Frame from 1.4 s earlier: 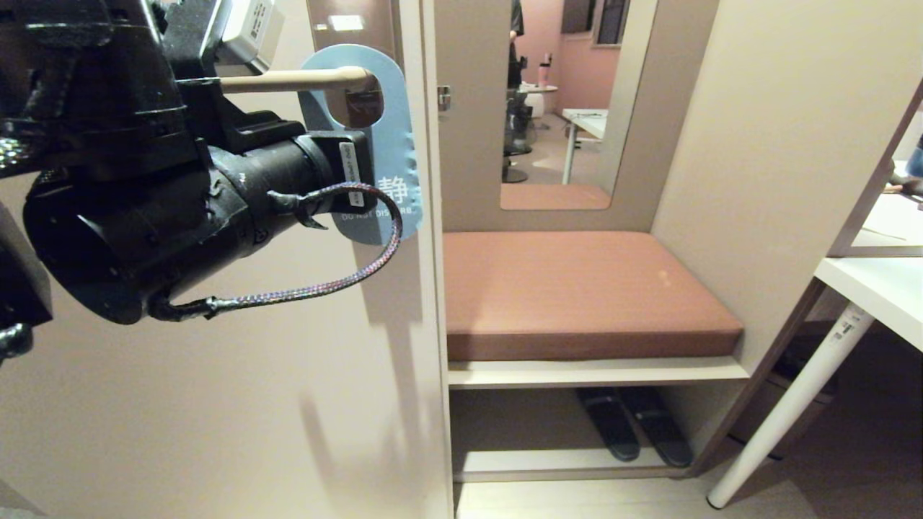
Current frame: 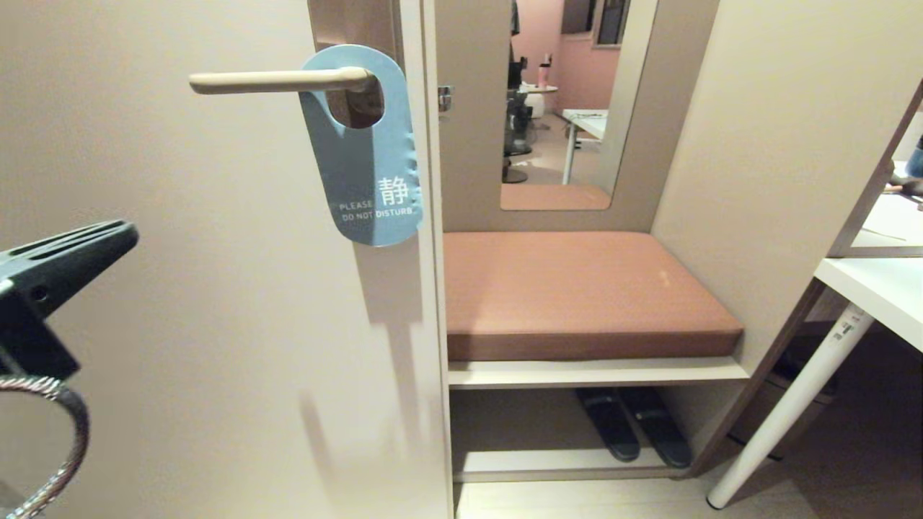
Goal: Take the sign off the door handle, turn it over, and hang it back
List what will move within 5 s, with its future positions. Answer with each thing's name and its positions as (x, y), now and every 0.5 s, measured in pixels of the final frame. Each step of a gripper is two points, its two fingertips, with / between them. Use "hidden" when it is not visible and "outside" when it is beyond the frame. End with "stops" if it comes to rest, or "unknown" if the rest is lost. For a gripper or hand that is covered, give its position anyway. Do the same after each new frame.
robot's left gripper: (124, 232)/(127, 233) outside outside/(1, 500) (41, 506)/(43, 507) outside outside stops

